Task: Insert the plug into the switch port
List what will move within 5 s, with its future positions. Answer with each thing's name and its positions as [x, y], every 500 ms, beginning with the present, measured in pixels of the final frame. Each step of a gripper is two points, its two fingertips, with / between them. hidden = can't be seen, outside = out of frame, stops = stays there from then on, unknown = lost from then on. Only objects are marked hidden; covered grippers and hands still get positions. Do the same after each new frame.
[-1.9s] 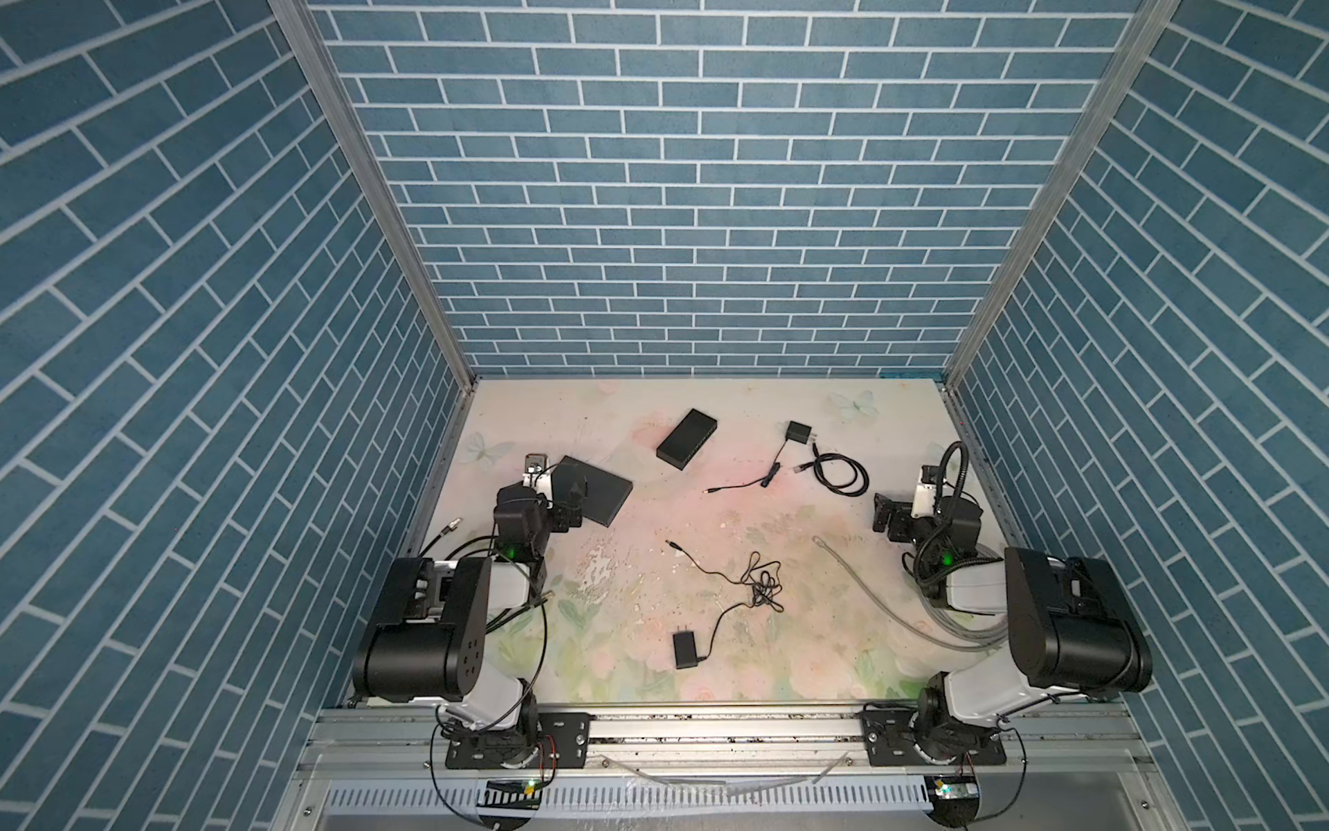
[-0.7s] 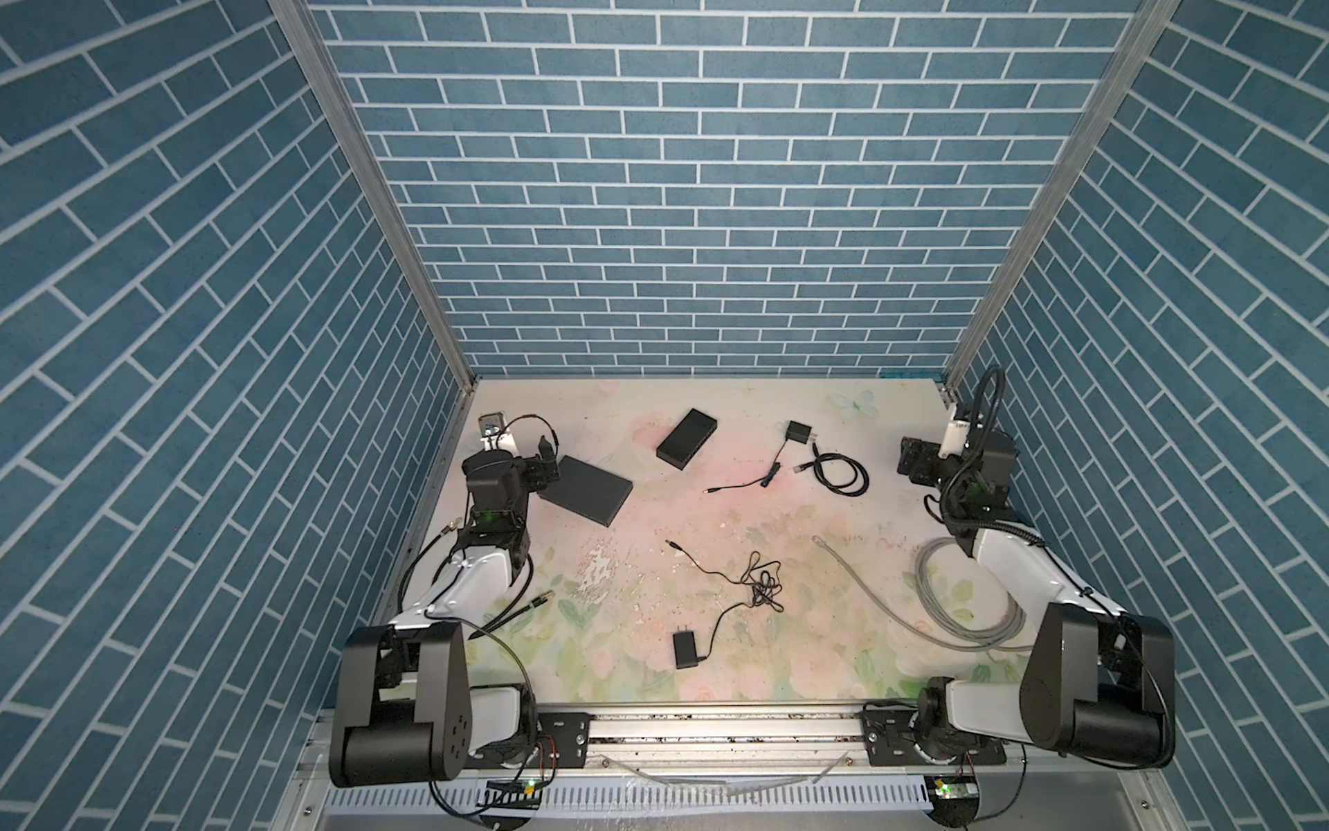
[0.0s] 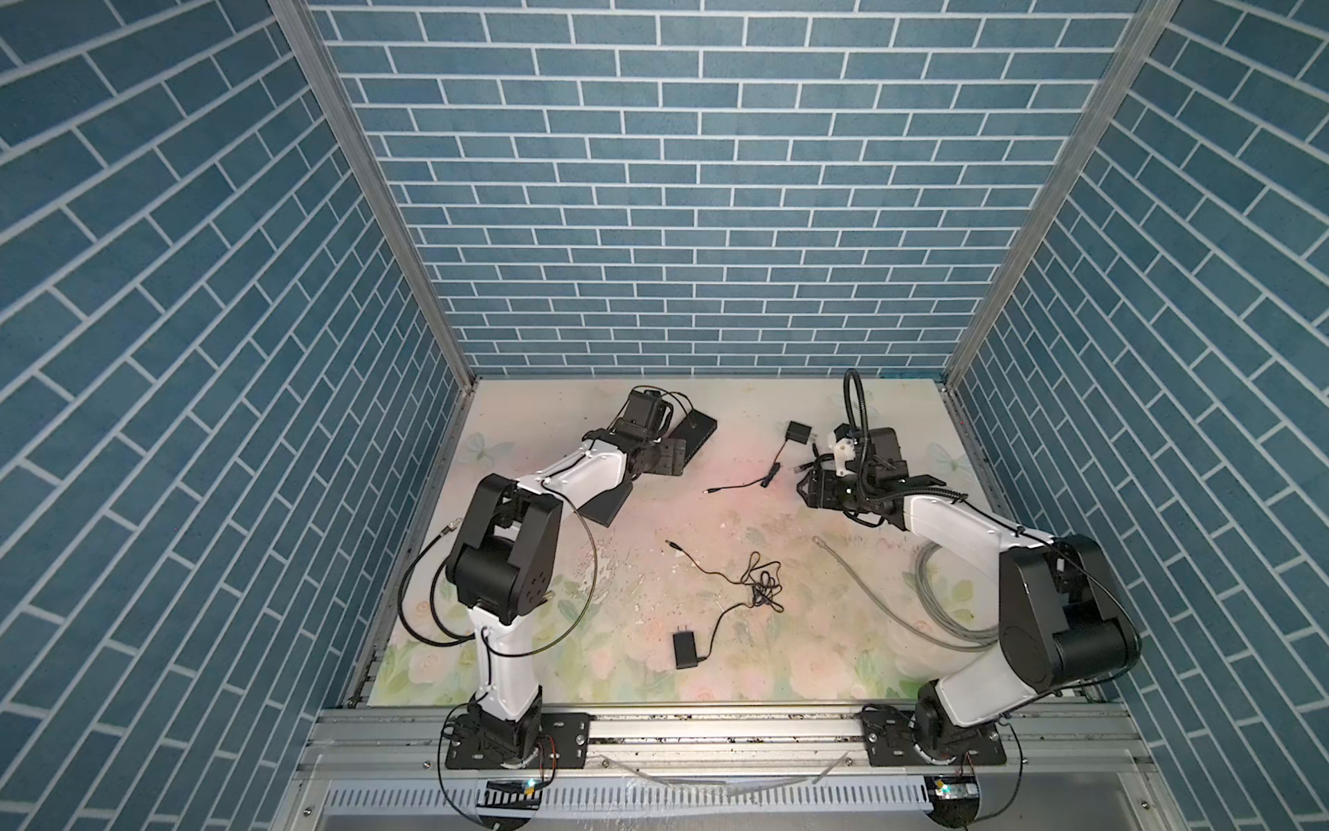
small black network switch: [687, 438] [687, 438] [689, 455] [691, 480] [691, 496] stops
robot's left gripper: [637, 452]/[677, 455] [655, 434]/[694, 438] [673, 443]/[706, 453] [673, 489]/[697, 508] [644, 481]/[683, 503] [642, 526]/[683, 519] [662, 504]/[693, 497] [657, 483]/[690, 479] [638, 473]/[675, 471] stops
robot's right gripper: [801, 487]/[831, 491] [779, 494]/[808, 497] [776, 500]/[805, 502] [787, 506]/[818, 506] [769, 479]/[798, 479] [718, 475]/[744, 473] [706, 491]/[726, 488] [707, 512]/[731, 507] [753, 516]/[766, 500] [745, 518]/[752, 499] [740, 514]/[743, 505]

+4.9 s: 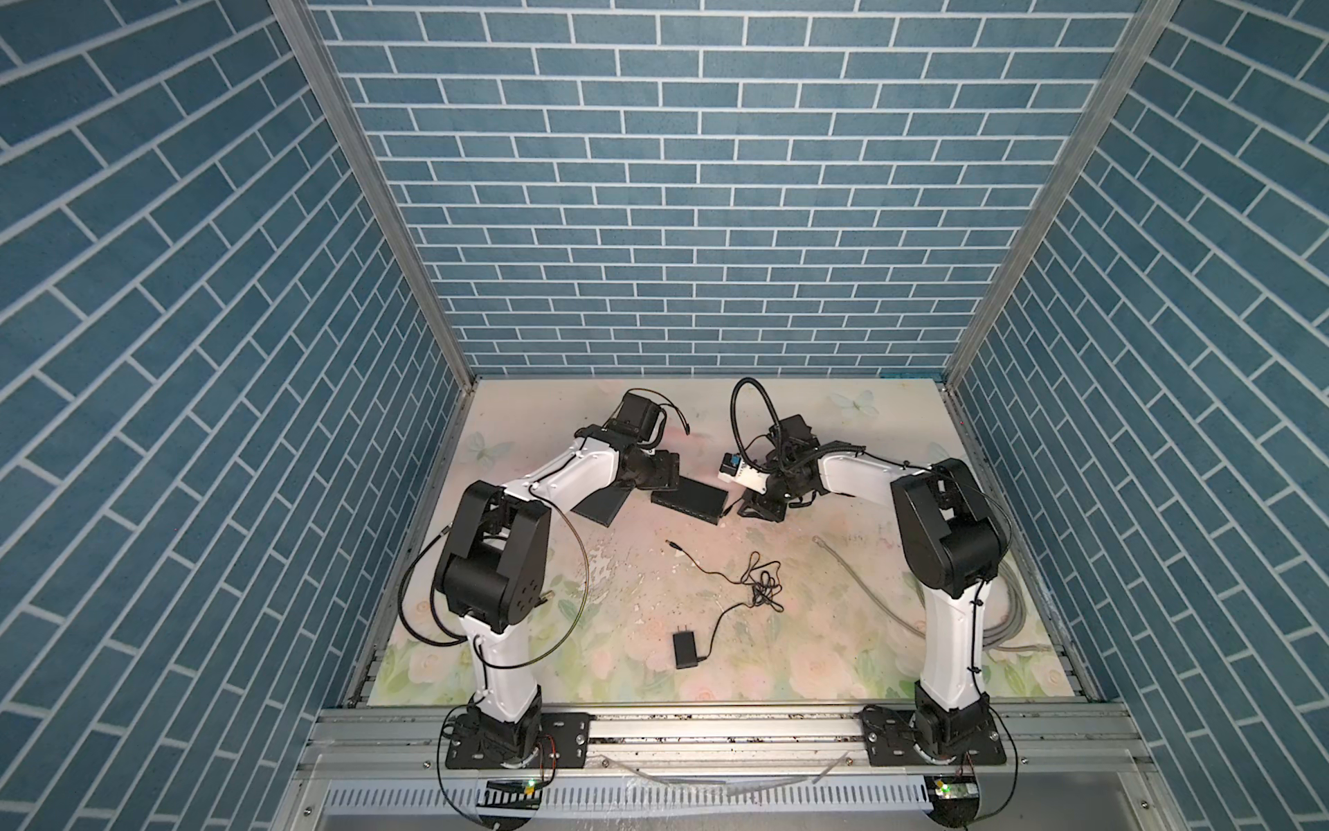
robot's left gripper: [638, 479]/[675, 478] [643, 476]/[680, 477] [642, 476]/[679, 477] [635, 475]/[672, 476] [649, 476]/[685, 477] [660, 489]/[694, 488] [636, 475]/[670, 470] [633, 474]/[666, 468] [651, 477]/[683, 473] [680, 488]/[705, 481] [642, 476]/[667, 464]
robot's right gripper: [740, 515]/[744, 501] [742, 524]/[743, 519] [730, 510]/[735, 489] [735, 508]/[736, 502] [740, 515]/[740, 515] [742, 513]/[745, 496] [740, 535]/[741, 517] [735, 532]/[735, 529] [736, 524]/[736, 523] [734, 506]/[735, 495] [737, 538]/[736, 524]

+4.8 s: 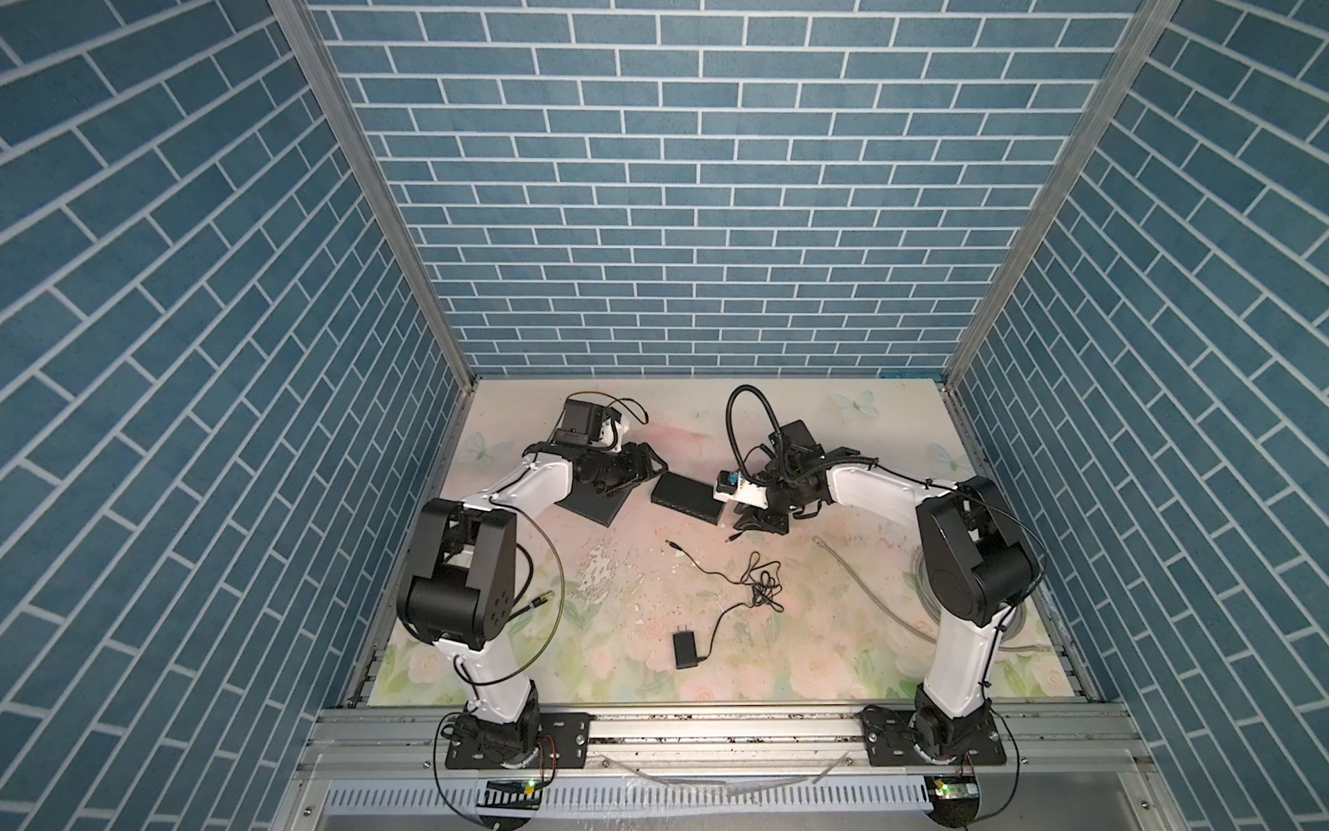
robot's left gripper: [642, 480]/[667, 468] [637, 475]/[663, 463] [635, 473]/[661, 461] [634, 469]/[660, 457] [668, 482]/[693, 472] [700, 493]/[717, 483] [714, 486]/[722, 480] stops
robot's right gripper: [737, 528]/[737, 514] [736, 547]/[735, 536] [736, 536]/[735, 528] [739, 533]/[739, 531] [733, 516]/[733, 514] [727, 495]/[727, 493] [726, 492]/[727, 491] [727, 487]/[728, 485] [727, 487]/[727, 486] [732, 500]/[735, 488] [731, 499]/[732, 493]

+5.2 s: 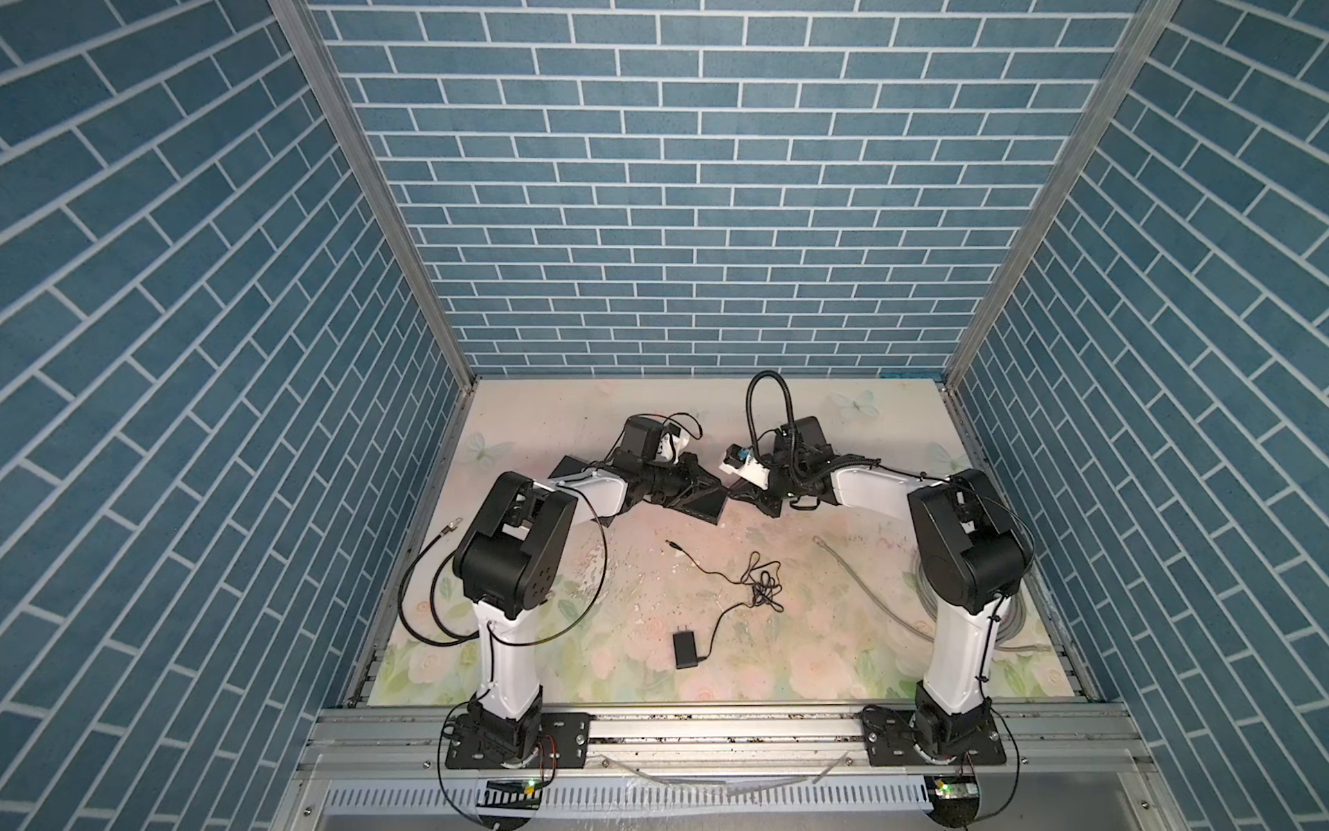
robot's left gripper: [718, 484]/[719, 483] [718, 484]/[719, 483] [680, 488]/[700, 475] [648, 479]/[678, 474] [660, 484]/[684, 482] [656, 491]/[681, 489] [658, 490]/[682, 490] [661, 491]/[685, 492] [662, 490]/[684, 491] stops
robot's right gripper: [729, 496]/[731, 491] [725, 495]/[725, 493] [733, 509]/[733, 507] [744, 516]/[744, 515] [736, 519]/[737, 518] [745, 527]/[745, 525] [744, 522]/[744, 521] [743, 524]/[743, 522] [742, 520]/[743, 519] [741, 511]/[742, 510] [739, 503]/[740, 502]

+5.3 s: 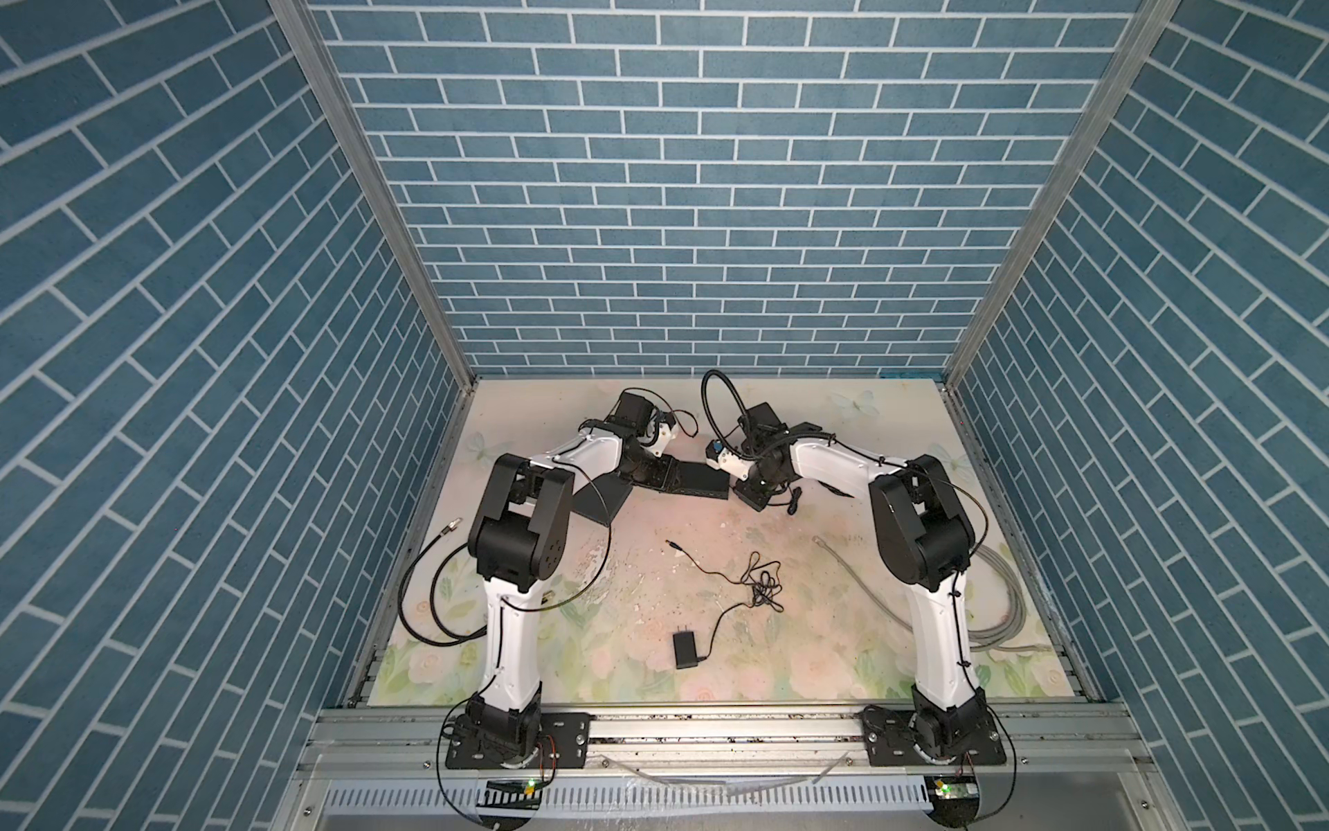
robot's right gripper: [740, 498]/[741, 496] [733, 500]/[733, 499] [733, 496]/[734, 495] [726, 495]/[727, 494] [721, 506]/[722, 504] [725, 500]/[726, 499] [724, 498]/[725, 496] [722, 497]/[723, 495] [719, 498]/[719, 496] [714, 507]/[719, 494] [743, 487]/[755, 467]

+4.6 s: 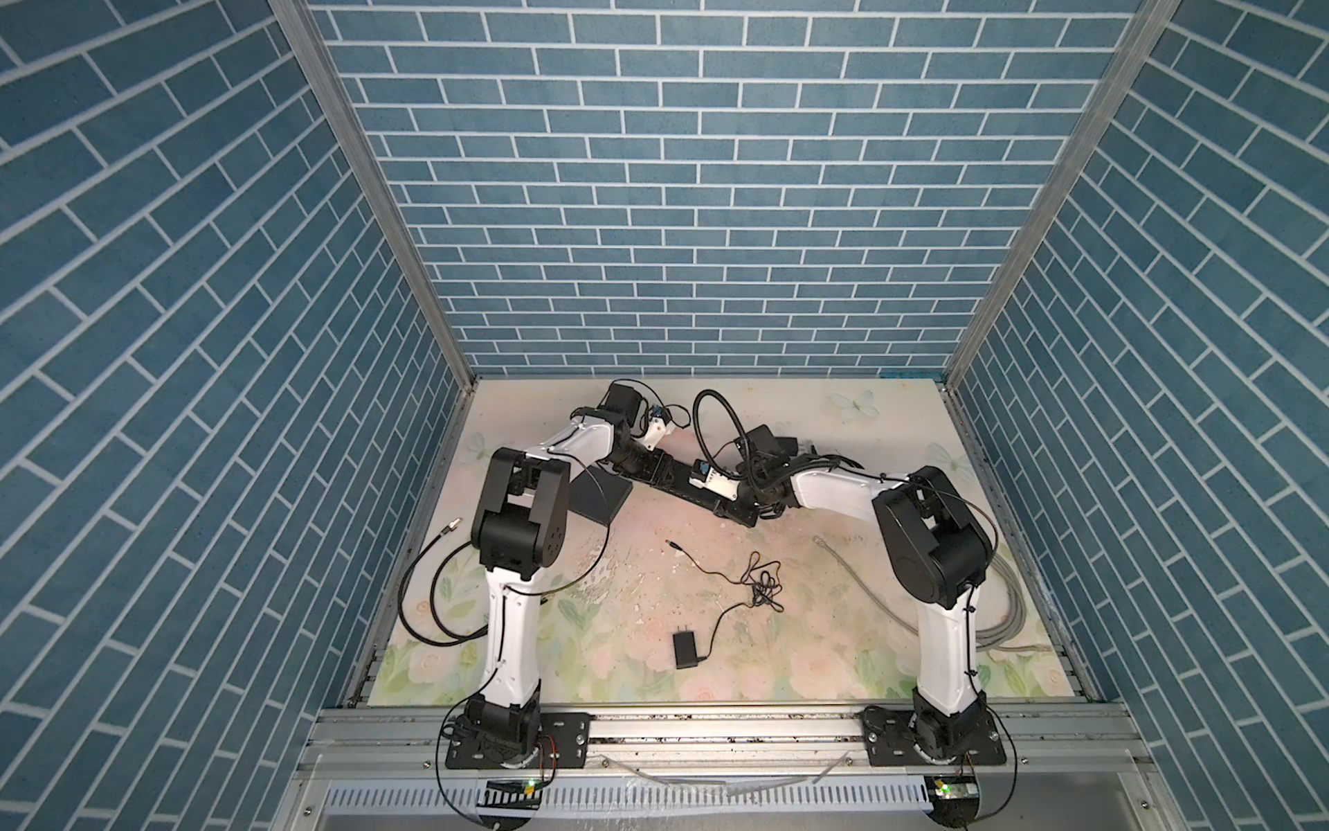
small black network switch: [687, 484] [711, 493] [725, 499] stops
short coiled black ethernet cable: [837, 472] [837, 472] [837, 472] [838, 472] [841, 474] [831, 462] [820, 451] [793, 464] [778, 474] [768, 483] [763, 489]
robot's left gripper: [656, 475]/[676, 481] [668, 481]/[690, 484] [682, 481]/[706, 486] [668, 464]/[694, 468] [667, 464]/[692, 469] [668, 450]/[694, 455] [707, 427]/[733, 428] [737, 435]/[756, 438] [748, 440]/[760, 442] [750, 444]/[760, 444] [740, 449]/[755, 451]
robot's right gripper: [717, 513]/[723, 497] [754, 477]/[767, 461] [815, 468]/[834, 461] [814, 455]/[827, 450] [816, 462]/[822, 460] [823, 450]/[825, 449] [802, 438]/[803, 436] [781, 452]/[783, 451] [769, 461]/[770, 460] [761, 471]/[762, 470] [757, 475]/[758, 475]

